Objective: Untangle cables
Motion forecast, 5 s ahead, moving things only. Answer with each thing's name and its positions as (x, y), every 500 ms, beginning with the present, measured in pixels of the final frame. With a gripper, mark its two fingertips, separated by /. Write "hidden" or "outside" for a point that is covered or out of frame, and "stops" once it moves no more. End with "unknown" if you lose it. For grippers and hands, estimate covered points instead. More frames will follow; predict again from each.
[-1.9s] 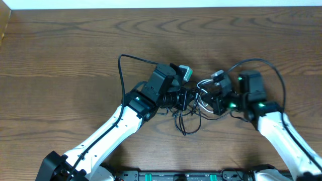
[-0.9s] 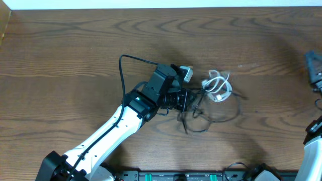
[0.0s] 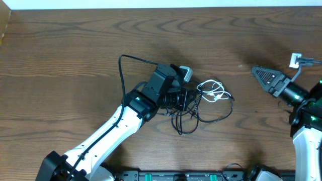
white cable: (214, 90) (214, 90) (214, 90) (213, 90) (212, 90) (211, 90) (208, 82) (206, 62) (200, 70) (190, 74) (201, 78)
black cable: (194, 108) (194, 108) (194, 108) (194, 108) (194, 108) (194, 108) (194, 104) (199, 93) (196, 93) (187, 97) (190, 104)
robot's left gripper: (195, 96)/(196, 96) (195, 96)/(196, 96) (195, 96)/(196, 96) (194, 95)/(195, 95) (194, 95)/(195, 95) (194, 94)/(194, 95) (194, 94)/(194, 95) (193, 96)/(193, 96) (178, 101)/(179, 102) (172, 92)/(173, 92) (186, 94)/(186, 94)
robot's right gripper: (252, 69)/(255, 70) (254, 83)/(263, 87) (251, 95)/(268, 103) (241, 93)/(254, 100) (230, 91)/(239, 99) (213, 88)/(220, 96) (209, 81)/(210, 84) (228, 45)/(228, 45) (288, 43)/(288, 43) (278, 59)/(280, 60) (205, 76)/(211, 80)

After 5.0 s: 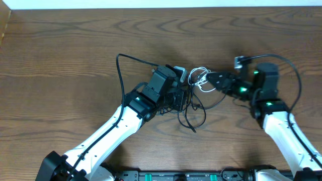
white cable: (201, 78) (200, 75) (199, 67) (214, 65) (231, 65) (240, 64) (238, 65) (237, 66) (235, 70) (232, 74) (242, 78)
black cable: (190, 104) (188, 103) (190, 99) (200, 96) (211, 92) (217, 87) (217, 87) (216, 88) (210, 95) (204, 102) (220, 98)
robot's left gripper: (186, 94)/(186, 94) (186, 94)/(187, 95) (186, 94)/(187, 95) (185, 96)/(186, 96) (154, 114)/(155, 115) (180, 86)/(200, 95) (200, 79)/(218, 92) (205, 81)/(217, 86) (197, 88)/(198, 89) (171, 94)/(172, 95) (161, 83)/(182, 93)
robot's right gripper: (205, 76)/(211, 80) (195, 79)/(202, 86) (193, 63)/(193, 63) (223, 40)/(223, 40) (241, 39)/(241, 39) (244, 46)/(244, 46) (241, 46)/(241, 46) (238, 48)/(238, 48) (235, 54)/(235, 54) (257, 50)/(257, 50) (261, 60)/(261, 60)

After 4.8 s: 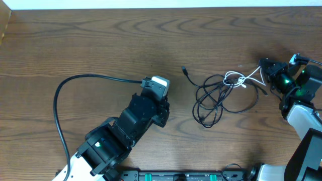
white cable: (242, 78) (242, 78) (241, 78) (239, 79) (236, 81) (230, 82) (228, 86) (228, 94) stops
black cable: (220, 98) (220, 98) (220, 98) (220, 98) (216, 99) (203, 99) (199, 103) (204, 112) stops
robot's left gripper: (166, 92)/(167, 92) (178, 82)/(201, 88) (213, 98)/(234, 112) (210, 96)/(226, 105) (211, 98)/(211, 98) (177, 83)/(178, 83) (163, 77)/(166, 77) (177, 93)/(200, 88) (190, 103)/(205, 88) (190, 87)/(210, 106) (198, 98)/(213, 117)
robot's right gripper: (261, 60)/(261, 60) (257, 63)/(257, 63) (255, 67)/(255, 67) (252, 71)/(252, 71) (251, 74)/(251, 74) (253, 73)/(253, 73) (257, 77)/(257, 78) (248, 81)/(252, 88) (247, 86)/(253, 96) (243, 84)/(254, 95) (240, 83)/(251, 93)

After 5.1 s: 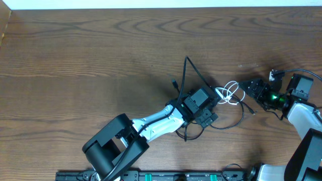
white cable: (228, 94) (226, 91) (222, 86) (218, 82) (214, 79) (210, 79) (207, 87) (203, 95) (195, 100) (188, 98) (193, 94)
black cable: (204, 112) (202, 110) (199, 107) (196, 103) (194, 98) (192, 96) (190, 101) (188, 105) (179, 107) (171, 105) (174, 102)
robot's left gripper: (199, 97)/(213, 115) (204, 98)/(215, 110) (199, 103)/(200, 105) (197, 101)/(198, 102) (194, 96)/(195, 98) (189, 93)/(190, 94) (185, 103)/(186, 105) (187, 108)/(188, 110) (178, 106)/(179, 107) (177, 103)/(178, 105) (178, 108)/(179, 109)
robot's right gripper: (240, 83)/(251, 93) (239, 87)/(249, 97) (240, 73)/(248, 81) (227, 70)/(230, 75) (237, 82)/(241, 85) (231, 71)/(234, 71) (234, 58)/(236, 55) (200, 77)/(200, 75) (194, 86)/(194, 84) (186, 94)/(187, 93) (210, 82)/(210, 82)

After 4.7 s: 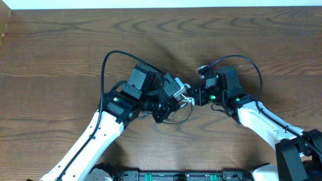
white cable: (186, 98) (199, 90) (212, 83) (202, 76) (188, 70) (185, 70) (189, 72) stops
black cable: (169, 105) (179, 100) (190, 95) (183, 90) (176, 87) (174, 94) (174, 103) stops
robot's left gripper: (178, 105)/(179, 107) (174, 110)/(175, 112) (158, 103)/(159, 105) (146, 93)/(148, 94) (153, 93)/(155, 94) (164, 68)/(185, 83) (162, 71)/(185, 74) (164, 77)/(179, 75) (172, 73)/(186, 69) (183, 79)/(184, 79) (180, 102)/(180, 102)
robot's right gripper: (190, 90)/(190, 90) (225, 79)/(225, 79) (227, 80)/(227, 80) (220, 76)/(226, 79) (220, 66)/(225, 69) (217, 65)/(227, 71) (222, 71)/(233, 79) (222, 72)/(234, 81) (222, 72)/(234, 81) (222, 74)/(234, 83) (222, 75)/(234, 84)

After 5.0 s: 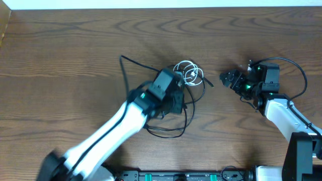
white cable: (189, 73) (189, 73) (189, 73) (189, 73) (189, 73) (189, 73) (191, 75) (189, 86) (201, 98) (195, 95) (191, 94)
black cable: (174, 103) (174, 102) (174, 102) (174, 102) (174, 102) (174, 102) (176, 104) (175, 116) (181, 126) (175, 122) (172, 120)
robot's left gripper: (180, 102)/(180, 102) (167, 96)/(168, 97) (163, 83)/(163, 83) (159, 79)/(163, 76) (160, 74)/(179, 85) (157, 72)/(173, 85) (169, 75)/(171, 75) (170, 84)/(171, 85) (180, 94)/(181, 96) (171, 89)/(172, 90) (170, 88)/(171, 90)
robot's right gripper: (222, 75)/(234, 84) (221, 79)/(234, 88) (221, 80)/(234, 90) (221, 80)/(235, 90) (222, 80)/(236, 91) (222, 80)/(236, 92) (222, 80)/(237, 92) (220, 80)/(235, 87) (213, 88)/(216, 85) (214, 87)/(215, 84) (201, 91)/(202, 93)

